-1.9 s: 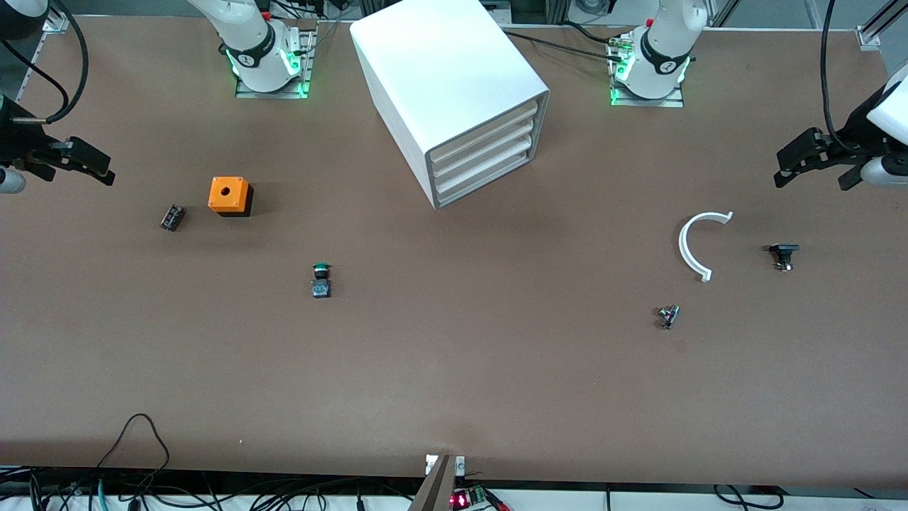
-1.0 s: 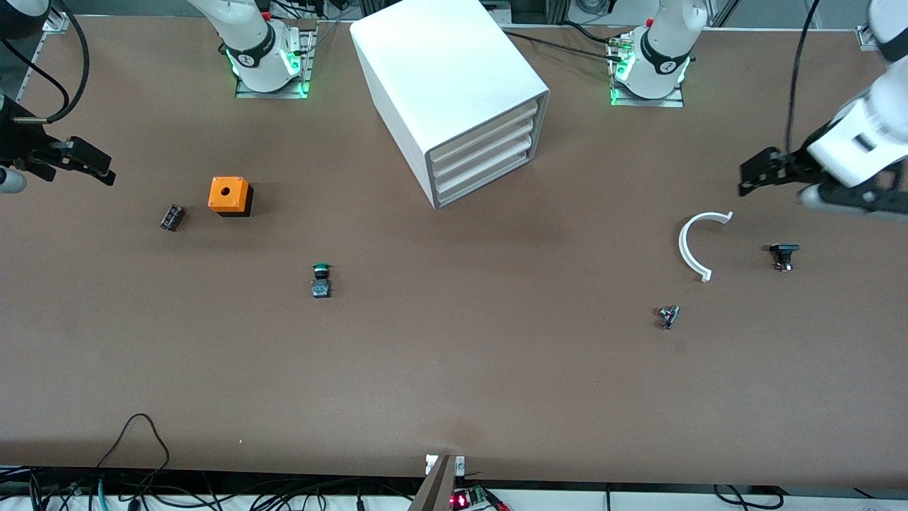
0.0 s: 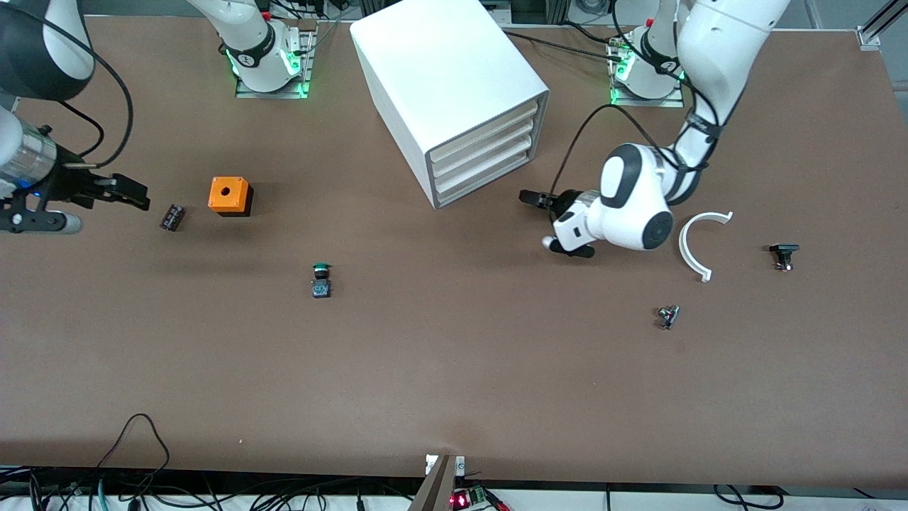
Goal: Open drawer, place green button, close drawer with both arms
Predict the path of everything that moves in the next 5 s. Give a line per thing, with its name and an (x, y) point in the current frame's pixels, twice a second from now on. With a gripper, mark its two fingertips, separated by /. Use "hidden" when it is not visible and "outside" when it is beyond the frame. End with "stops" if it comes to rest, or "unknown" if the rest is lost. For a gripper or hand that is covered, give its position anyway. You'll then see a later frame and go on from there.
green push button: (322, 280) (322, 280) (322, 280) (322, 280) (322, 280) (322, 280) (322, 280) (335, 281) (382, 255) (450, 225) (479, 206)
white drawer: (461, 143) (462, 144) (463, 144) (486, 167) (499, 184) (505, 192) stops
robot's left gripper: (522, 196)/(551, 203) (493, 168)/(518, 173) (485, 154)/(505, 158) (515, 191)/(524, 194) (533, 219)/(544, 222) (605, 242)/(635, 258) (722, 206)/(771, 228) (777, 163)/(837, 177) (772, 166)/(831, 171) stops
robot's right gripper: (93, 203)/(144, 205) (153, 239)/(201, 236) (221, 262)/(263, 256) (284, 277)/(322, 266) (295, 285)/(331, 273) (299, 285)/(331, 275) (308, 286)/(325, 281) (317, 294)/(332, 289) (374, 275)/(389, 263) (454, 232)/(460, 214) (487, 208)/(485, 191)

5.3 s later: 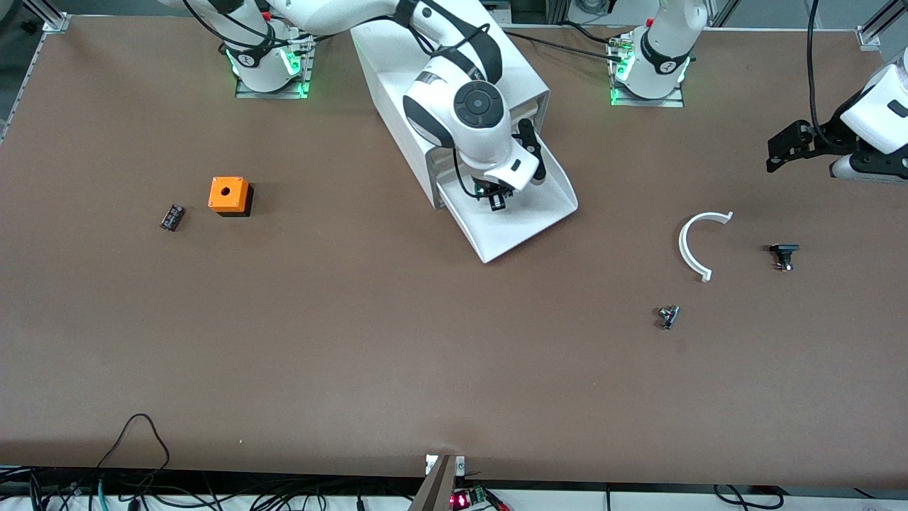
white drawer: (505, 192) (505, 192) (505, 192) (505, 192) (505, 192) (501, 188) (478, 162) (463, 144) stops
robot's left gripper: (770, 168)/(828, 172) (767, 175)/(825, 180) (740, 209)/(794, 214) (640, 266)/(682, 266) (565, 272)/(600, 264) (528, 250)/(561, 241) (498, 209)/(531, 205) (483, 176)/(517, 176) (501, 203)/(536, 200) (613, 250)/(654, 251) (725, 202)/(780, 213)
robot's right gripper: (495, 203)/(491, 187) (500, 204)/(494, 189) (501, 215)/(494, 188) (490, 230)/(492, 188) (370, 280)/(404, 245) (270, 254)/(323, 246) (154, 223)/(212, 230) (91, 220)/(147, 232) (44, 214)/(103, 219) (59, 190)/(116, 193) (60, 182)/(116, 186)

